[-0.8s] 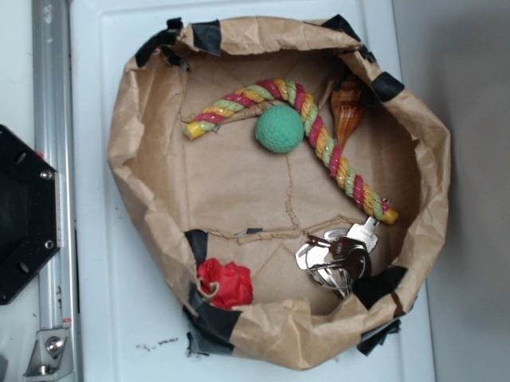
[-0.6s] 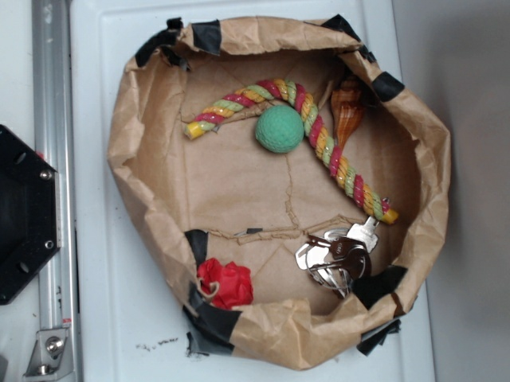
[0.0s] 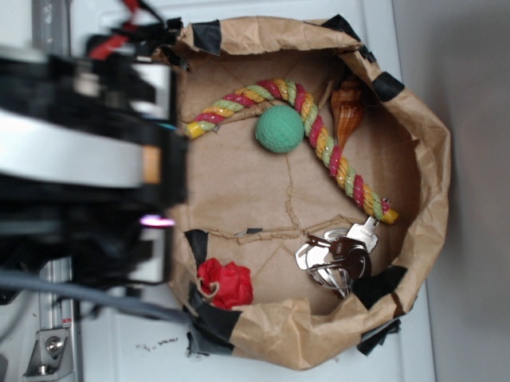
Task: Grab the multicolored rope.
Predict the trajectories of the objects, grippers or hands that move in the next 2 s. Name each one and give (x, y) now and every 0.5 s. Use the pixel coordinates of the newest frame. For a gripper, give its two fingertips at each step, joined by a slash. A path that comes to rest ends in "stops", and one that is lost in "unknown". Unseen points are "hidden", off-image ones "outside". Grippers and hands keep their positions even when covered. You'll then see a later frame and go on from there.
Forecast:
multicolored rope: (304, 115) (304, 115) (304, 115) (292, 115) (281, 123)
green ball: (280, 129) hidden hidden hidden (239, 168)
robot gripper: (158, 92)/(153, 256) (323, 106)/(318, 205) (341, 138)/(336, 198) (338, 155)/(334, 184) (335, 129)/(331, 156)

